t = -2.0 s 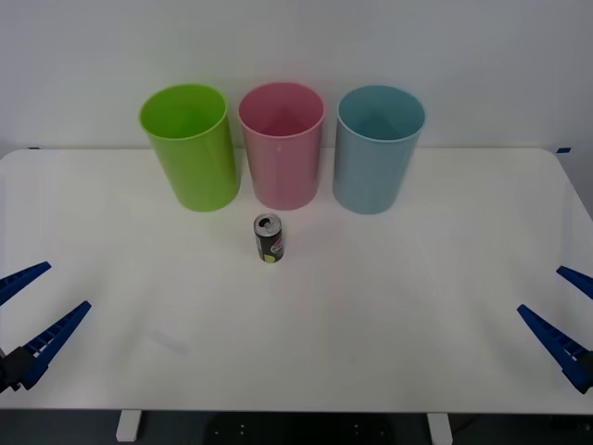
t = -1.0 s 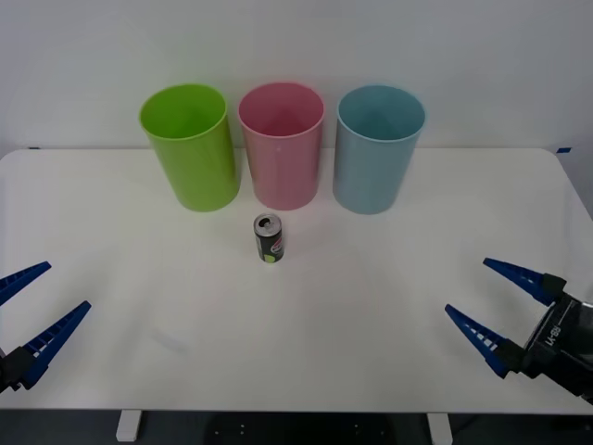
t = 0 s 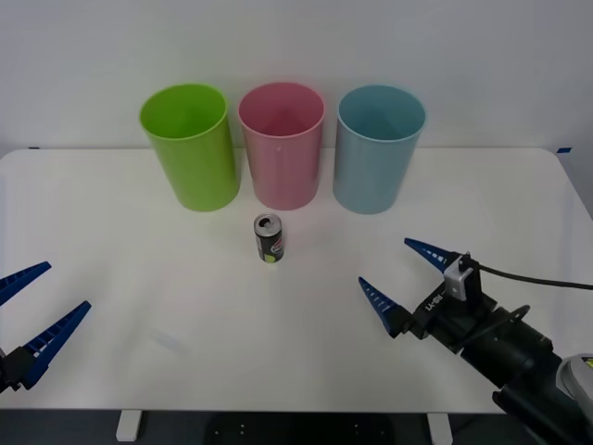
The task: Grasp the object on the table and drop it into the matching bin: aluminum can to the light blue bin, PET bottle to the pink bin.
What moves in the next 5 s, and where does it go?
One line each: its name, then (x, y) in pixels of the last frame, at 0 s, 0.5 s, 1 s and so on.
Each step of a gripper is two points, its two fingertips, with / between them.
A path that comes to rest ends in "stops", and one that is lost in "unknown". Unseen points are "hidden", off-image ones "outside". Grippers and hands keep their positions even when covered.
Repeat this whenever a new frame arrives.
black aluminum can: (269, 238) (269, 238) (269, 238) (269, 238) (269, 238) (269, 238) (268, 238) (267, 238) (267, 237) (280, 232) (316, 225)
robot's right gripper: (365, 278)/(406, 243) (332, 277)/(375, 244) (305, 274)/(349, 244) (280, 263)/(324, 236) (260, 259)/(303, 233) (245, 254)/(289, 229) (240, 248)/(283, 224) (244, 245)/(278, 225) (259, 233)/(262, 232) (270, 223)/(272, 221) (306, 215)/(308, 214)

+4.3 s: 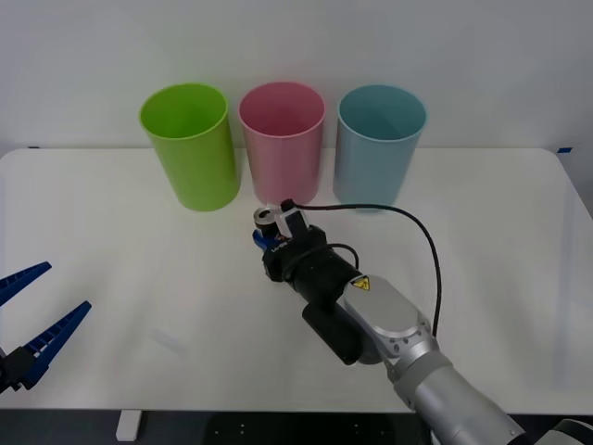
black aluminum can: (268, 234) (304, 227) (337, 217) (357, 191) (370, 148) (388, 100) (396, 78) (398, 70) (400, 61) hidden hidden
robot's right gripper: (263, 226)/(265, 225) (293, 217)/(295, 216) (330, 206)/(332, 205) (345, 183)/(347, 182) (355, 134)/(357, 133) (372, 87)/(374, 86) (391, 51)/(394, 50) (392, 50)/(394, 49) (385, 50)/(394, 48) (365, 55)/(414, 44) (369, 70)/(418, 55)

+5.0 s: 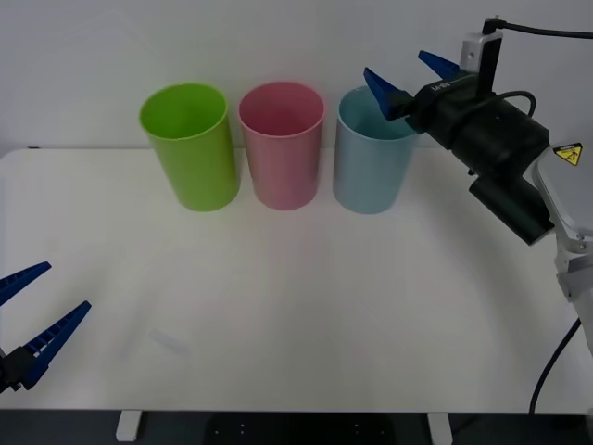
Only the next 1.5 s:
robot's right gripper: (369, 70)/(418, 55) (385, 110)/(433, 86) (406, 165)/(452, 129) (438, 227)/(480, 181)

